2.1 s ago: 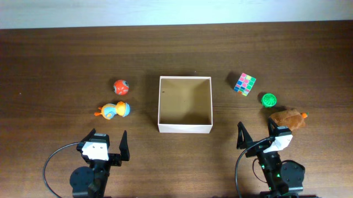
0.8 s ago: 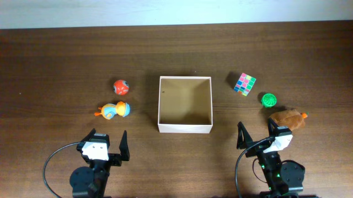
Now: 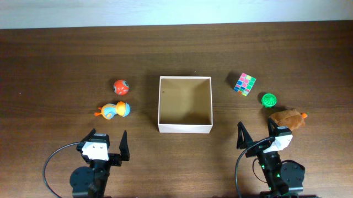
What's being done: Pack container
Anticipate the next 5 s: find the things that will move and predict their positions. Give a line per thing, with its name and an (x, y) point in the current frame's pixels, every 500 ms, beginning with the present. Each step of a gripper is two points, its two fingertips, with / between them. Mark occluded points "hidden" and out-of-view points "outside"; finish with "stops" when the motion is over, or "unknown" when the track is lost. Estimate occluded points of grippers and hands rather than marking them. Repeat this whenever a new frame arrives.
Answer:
robot's right gripper: (241, 123)/(266, 119) (245, 116)/(274, 109) (241, 79)/(270, 77) (229, 69)/(253, 73) (235, 77)/(255, 86) (235, 79)/(253, 89) (241, 79)/(256, 88) (241, 83)/(253, 89) (241, 83)/(253, 90) (244, 69)/(257, 74) (241, 78)/(256, 81)

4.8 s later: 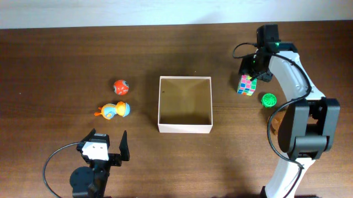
multicolored puzzle cube: (247, 85) (247, 85) (247, 85) (250, 80) (240, 65) (199, 79) (199, 87) (199, 91) (200, 95) (201, 98) (201, 98)
robot's right gripper: (242, 71)/(257, 76) (240, 85)/(254, 87) (241, 85)/(253, 87) (243, 78)/(256, 80) (229, 64)/(242, 64) (189, 80)/(202, 75) (189, 86)/(202, 83) (190, 91)/(203, 89) (191, 90)/(205, 89) (190, 88)/(204, 87) (187, 87)/(190, 86)

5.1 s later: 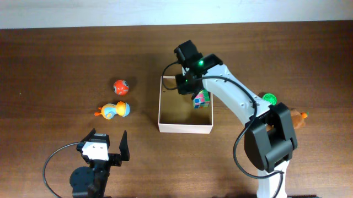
robot's right gripper: (184, 88)/(188, 88) (183, 94)/(187, 93) (184, 92)/(188, 90) (187, 90)/(191, 89) (190, 91)/(196, 88) (178, 95)/(185, 91) (186, 107)/(187, 106) (192, 112)/(194, 111) (200, 104)/(201, 103) (202, 103)/(204, 102) (203, 104)/(205, 103)

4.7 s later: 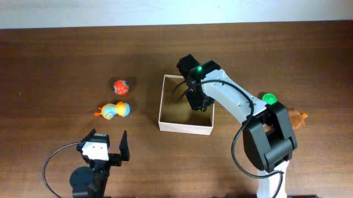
robot's right gripper: (203, 104)/(205, 103) (201, 104)/(203, 103) (188, 98)/(190, 97) (193, 94)/(194, 93) (185, 92)/(194, 87) (196, 73)/(213, 67) (261, 70)/(280, 75) (257, 85)/(274, 91) (267, 98)/(284, 109) (286, 111)/(298, 126) (288, 109)/(297, 125)

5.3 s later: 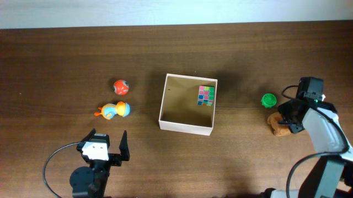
brown plush toy: (287, 121) (286, 121) (285, 113) (281, 92) (247, 85) (216, 88) (185, 92) (182, 95) (180, 99) stops
robot's right gripper: (285, 113)/(292, 124) (287, 117)/(289, 119) (285, 114)/(286, 116) (284, 86)/(287, 88) (233, 73)/(238, 74) (196, 76)/(201, 76) (186, 90)/(191, 89) (185, 89)/(190, 88) (173, 94)/(181, 93) (170, 93)/(183, 92) (178, 97)/(191, 96)

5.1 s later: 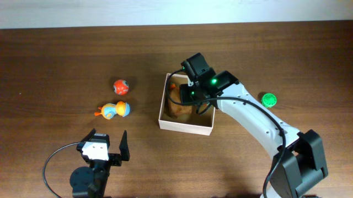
robot's right gripper: (183, 98)/(192, 97) (191, 102)/(195, 101) (189, 102)/(194, 102) (186, 101)/(191, 101) (189, 98)/(194, 98) (190, 79)/(202, 77) (244, 75)/(258, 79) (248, 92)/(261, 95) (265, 90)/(282, 93) (263, 96)/(279, 98) (260, 95)/(276, 98)

